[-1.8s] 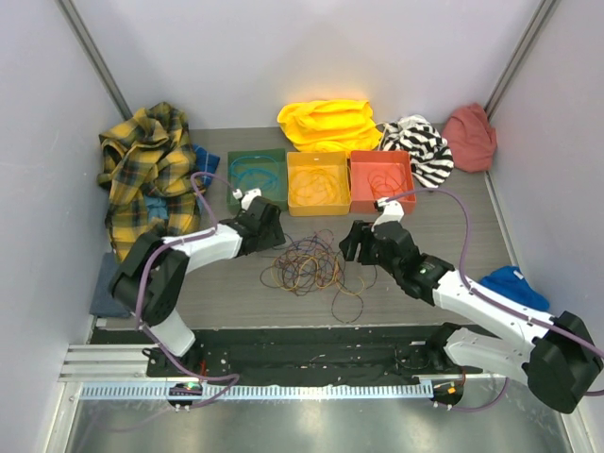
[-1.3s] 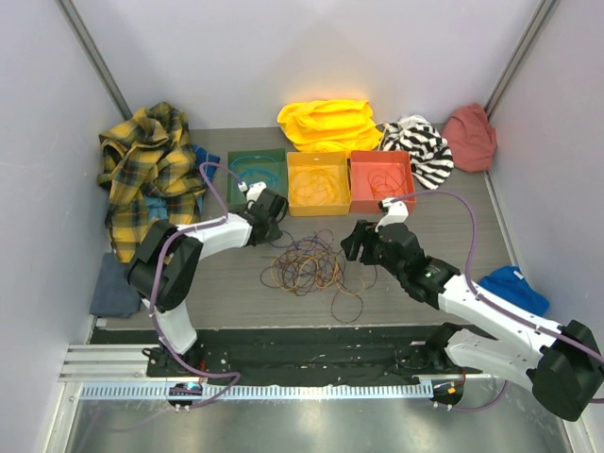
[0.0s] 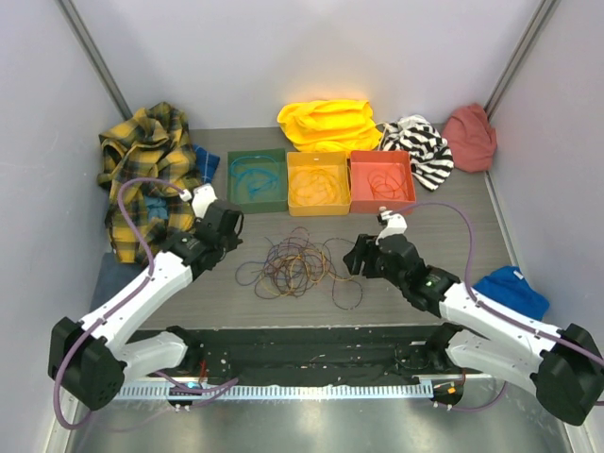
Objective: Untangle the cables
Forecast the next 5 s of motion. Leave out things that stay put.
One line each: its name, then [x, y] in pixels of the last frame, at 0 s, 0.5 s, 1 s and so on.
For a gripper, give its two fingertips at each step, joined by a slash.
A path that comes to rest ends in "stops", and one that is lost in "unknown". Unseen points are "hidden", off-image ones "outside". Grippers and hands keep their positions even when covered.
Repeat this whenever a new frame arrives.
yellow cable: [302, 273] [302, 273] [302, 273] [305, 269] [315, 258] [323, 253] [323, 253] [321, 253] [301, 239] [281, 200] [283, 199]
tangle of red, blue and dark cables: [295, 267] [295, 267] [295, 267] [296, 266] [301, 264] [311, 260] [314, 260] [315, 260] [304, 257] [286, 251] [302, 252]
robot's left gripper: [228, 237]/[229, 236] [238, 247]/[248, 242] [243, 256]/[252, 252] [244, 257]/[252, 253] [242, 253]/[253, 248] [248, 232]/[271, 227] [297, 237]/[323, 252] [307, 222]/[323, 229] [299, 179]/[300, 179] [308, 173]/[308, 173] [307, 178]/[308, 178]
robot's right gripper: [345, 258]/[364, 257] [325, 261]/[339, 259] [316, 252]/[328, 251] [322, 251]/[323, 251] [327, 184]/[327, 184] [334, 169]/[334, 169] [322, 174]/[322, 174] [328, 176]/[329, 176] [338, 218]/[359, 215] [303, 237]/[324, 231] [301, 235]/[304, 234]

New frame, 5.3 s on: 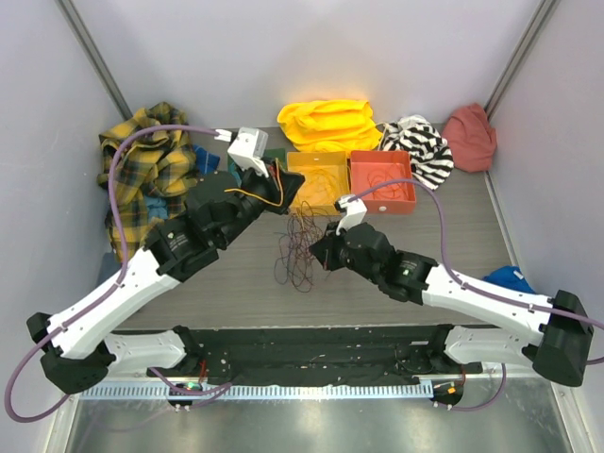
yellow cable: [281, 198] [258, 188] [271, 190] [274, 192] [261, 181] [246, 152] [244, 144] [255, 152] [266, 160] [263, 159] [257, 163]
tangle of red, blue and dark cables: [300, 247] [279, 260] [282, 262] [287, 260] [297, 259] [304, 259] [305, 264] [302, 271] [299, 278] stops
robot's left gripper: [302, 175]/[303, 176] [280, 145]/[281, 146] [300, 160]/[301, 160] [307, 166]/[308, 166] [277, 143]/[277, 143] [237, 85]/[238, 85] [208, 47]/[209, 47] [229, 58]/[230, 58] [287, 87]/[288, 87] [294, 92]/[295, 92] [280, 104]/[281, 104]
robot's right gripper: [313, 247]/[313, 247] [324, 253]/[345, 249] [297, 228]/[322, 219] [295, 233]/[299, 231] [332, 235]/[332, 235] [347, 265]/[347, 265] [350, 279]/[360, 279] [344, 252]/[366, 251] [298, 232]/[322, 221] [275, 232]/[298, 220] [287, 219]/[287, 219]

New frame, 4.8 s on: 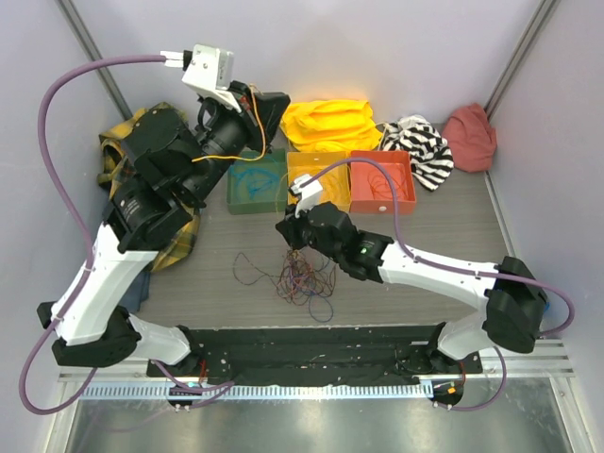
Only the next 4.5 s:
yellow cable: [261, 159] [251, 170] [293, 180] [306, 191] [315, 183] stops
robot's left gripper: [288, 96]/[289, 96] [268, 143]/[269, 143] [276, 201]/[297, 204] [253, 237]/[287, 235] [243, 262]/[272, 257] [246, 269]/[275, 264] [246, 272]/[275, 266] [247, 276]/[276, 270] [248, 276]/[277, 270] [245, 268]/[275, 263]
robot's right gripper: [279, 225]/[281, 224] [307, 156]/[307, 156] [315, 134]/[315, 134] [331, 123]/[331, 123] [333, 120]/[333, 120] [331, 119]/[331, 119] [329, 132]/[329, 132] [322, 148]/[324, 148] [314, 151]/[337, 151] [342, 184]/[367, 185]

